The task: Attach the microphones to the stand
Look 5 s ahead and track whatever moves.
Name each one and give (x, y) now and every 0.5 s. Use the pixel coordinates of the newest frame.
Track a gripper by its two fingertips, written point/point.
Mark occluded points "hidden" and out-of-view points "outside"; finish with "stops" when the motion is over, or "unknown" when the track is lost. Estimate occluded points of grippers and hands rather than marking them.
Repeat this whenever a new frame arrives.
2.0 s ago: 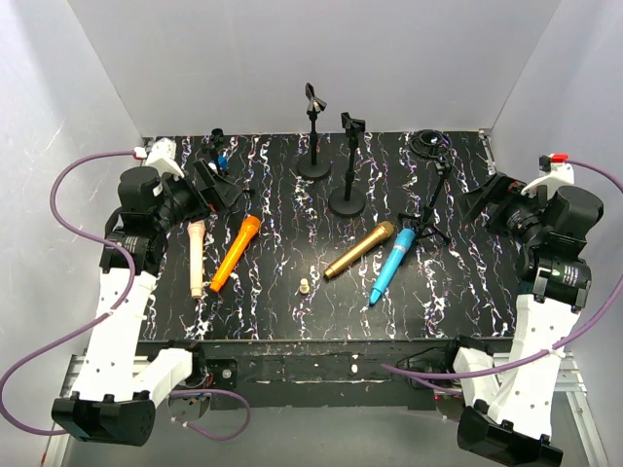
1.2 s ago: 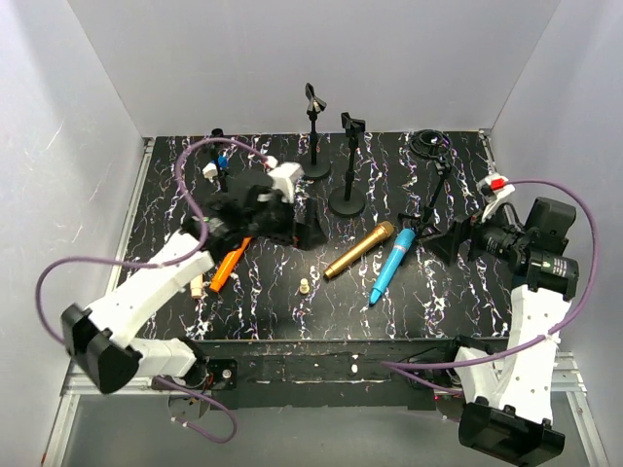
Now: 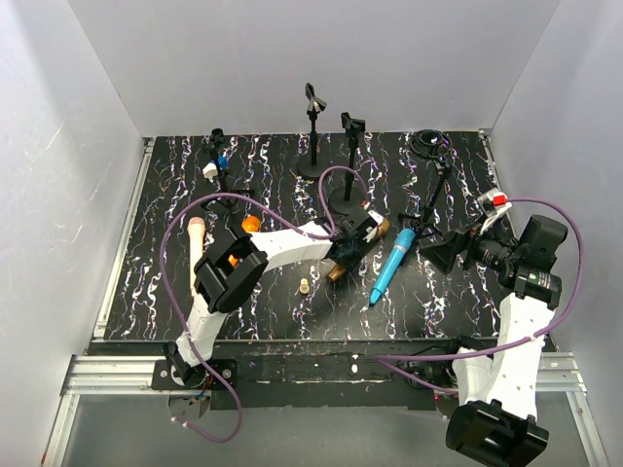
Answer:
gold microphone: (359, 249) (361, 235) (384, 187) (418, 174) (437, 180) (445, 176) (457, 137) (465, 84) (441, 84) (439, 95) (431, 132)
robot's left gripper: (341, 260)/(349, 266) (343, 248)/(352, 254) (364, 209)/(374, 213) (409, 202)/(419, 206) (425, 212)/(433, 217) (428, 211)/(437, 216) (365, 205)/(395, 223) (325, 235)/(356, 251) (312, 234)/(344, 249) (310, 236)/(342, 250) (306, 238)/(338, 252)
robot's right gripper: (421, 247)/(441, 234) (421, 247)/(442, 232) (428, 228)/(442, 215) (433, 186)/(443, 187) (430, 161)/(440, 169) (433, 161)/(439, 164) (456, 105)/(466, 103) (455, 68)/(470, 65) (430, 68)/(445, 64) (429, 81)/(443, 77) (420, 123)/(433, 120)

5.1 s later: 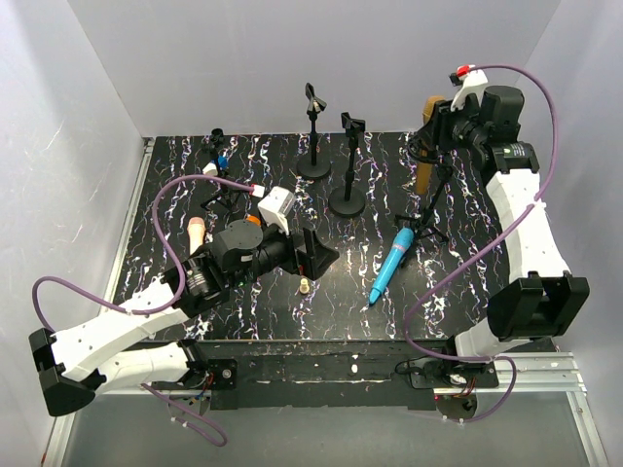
gold microphone: (428, 142) (424, 158) (424, 158) (424, 158) (424, 158) (425, 157) (429, 147) (452, 114) (457, 113) stops
black tripod stand with ring mount: (429, 193) (429, 196) (429, 196) (429, 196) (429, 196) (429, 196) (434, 184) (455, 150) (458, 149) stops
robot's left gripper: (306, 238)/(338, 252) (305, 241)/(336, 254) (300, 243)/(331, 256) (297, 245)/(328, 258) (299, 251)/(331, 264) (305, 249)/(337, 261) stops
robot's right gripper: (419, 132)/(431, 129) (416, 132)/(444, 124) (426, 167)/(453, 149) (427, 217)/(451, 203) (426, 199)/(446, 189) (427, 189)/(438, 182) (435, 177)/(436, 176) (456, 141)/(457, 140) (457, 141)/(461, 138) (456, 149)/(469, 140) (461, 168)/(477, 159)

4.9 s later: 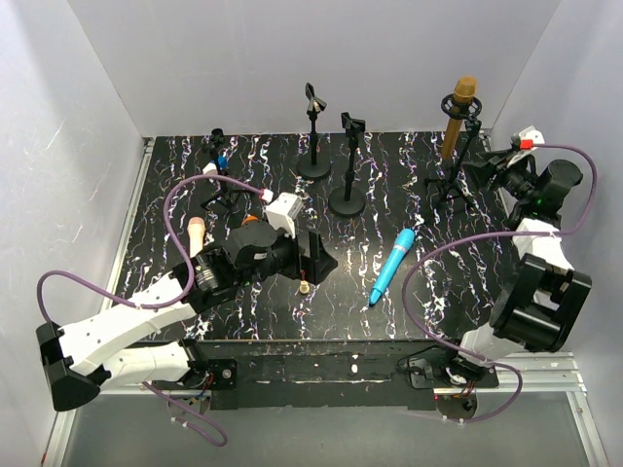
black round-base microphone stand: (349, 175) (349, 175) (349, 175) (349, 175) (349, 175) (346, 180) (342, 200) (341, 229) (341, 254) (337, 259) (336, 260)
robot's left gripper: (304, 250)/(336, 261) (308, 224)/(338, 231) (326, 200)/(353, 212) (338, 173)/(362, 188) (350, 155)/(365, 165) (359, 158)/(361, 160) (351, 177)/(353, 180) (363, 228)/(363, 231) (357, 244)/(357, 248) (335, 219)/(346, 252) (314, 228)/(338, 258)
robot's right gripper: (463, 162)/(479, 153) (445, 206)/(459, 199) (420, 248)/(433, 238) (420, 248)/(433, 236) (421, 248)/(434, 236) (421, 247)/(435, 235) stops

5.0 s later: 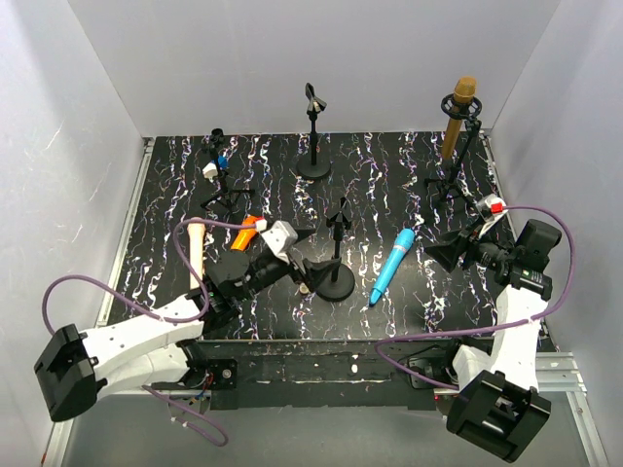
black round-base microphone stand: (336, 260) (336, 260) (335, 258) (330, 246) (328, 229) stops
robot's left gripper: (315, 230)/(340, 259) (324, 242)/(350, 260) (338, 237)/(345, 241) (336, 225)/(339, 228) (342, 210)/(343, 213) (341, 209)/(344, 220) (306, 191)/(327, 219) (262, 225)/(291, 233) (243, 246)/(272, 249) (243, 252)/(271, 254) (246, 253)/(274, 256)
robot's right gripper: (425, 246)/(440, 234) (425, 246)/(439, 235) (425, 247)/(439, 236) (425, 247)/(439, 236) (425, 247)/(439, 236) (425, 247)/(439, 236) (424, 247)/(437, 240) (395, 251)/(414, 252) (385, 256)/(407, 263) stops

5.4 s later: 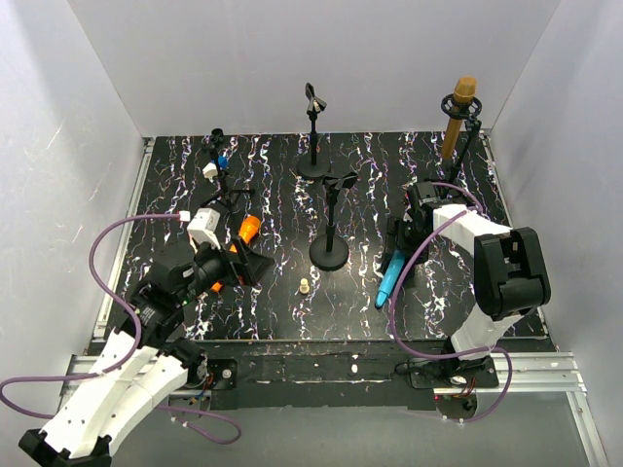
orange microphone: (236, 252) (235, 252) (235, 252) (242, 253) (255, 220) (302, 162) (368, 139) (417, 145) (431, 149) (424, 152) (421, 164)
robot's left gripper: (244, 256)/(273, 258) (225, 260)/(260, 260) (218, 260)/(247, 263) (232, 260)/(243, 261) (253, 230)/(263, 231) (277, 160)/(286, 163) (389, 158)/(397, 165) (417, 158)/(428, 165) (432, 161)/(443, 168) (416, 163)/(447, 180) (312, 187)/(344, 217)
robot's right gripper: (384, 260)/(405, 265) (388, 251)/(412, 253) (398, 248)/(415, 238) (397, 263)/(409, 245) (402, 248)/(408, 226) (401, 241)/(403, 207) (403, 233)/(403, 202) (410, 215)/(413, 195) (409, 205)/(414, 188) (409, 208)/(411, 198) (410, 214)/(413, 204)

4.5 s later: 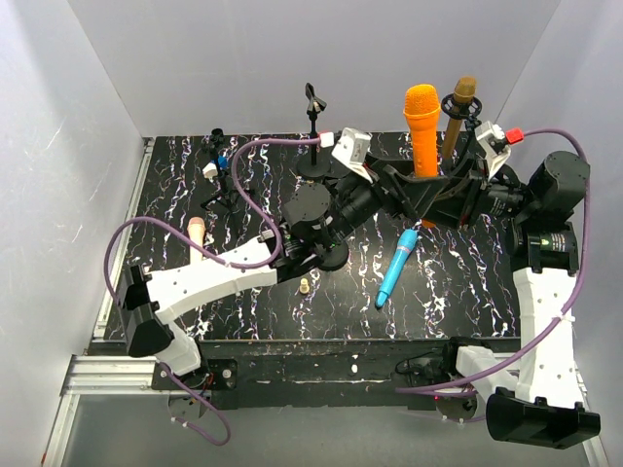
black round-base microphone stand: (331, 229) (331, 229) (331, 229) (331, 229) (331, 225) (325, 217) (331, 228) (333, 233) stops
orange microphone: (424, 151) (422, 163) (420, 176) (421, 176) (421, 177) (417, 181) (408, 183) (399, 188) (402, 188) (405, 180) (404, 182)
robot's left gripper: (419, 162)/(447, 177) (316, 183)/(348, 212) (312, 225)/(339, 252) (321, 208)/(343, 223) (337, 204)/(340, 206) (334, 192)/(336, 195) (338, 207)/(340, 213) (315, 199)/(330, 227) (333, 166)/(349, 176) (394, 196)/(412, 209) (411, 200)/(420, 207)
robot's right gripper: (409, 207)/(410, 198) (410, 214)/(413, 203) (409, 223)/(412, 213) (409, 223)/(413, 213) (409, 223)/(413, 213) (409, 227)/(412, 216) (400, 227)/(403, 218) (394, 232)/(395, 223) stops

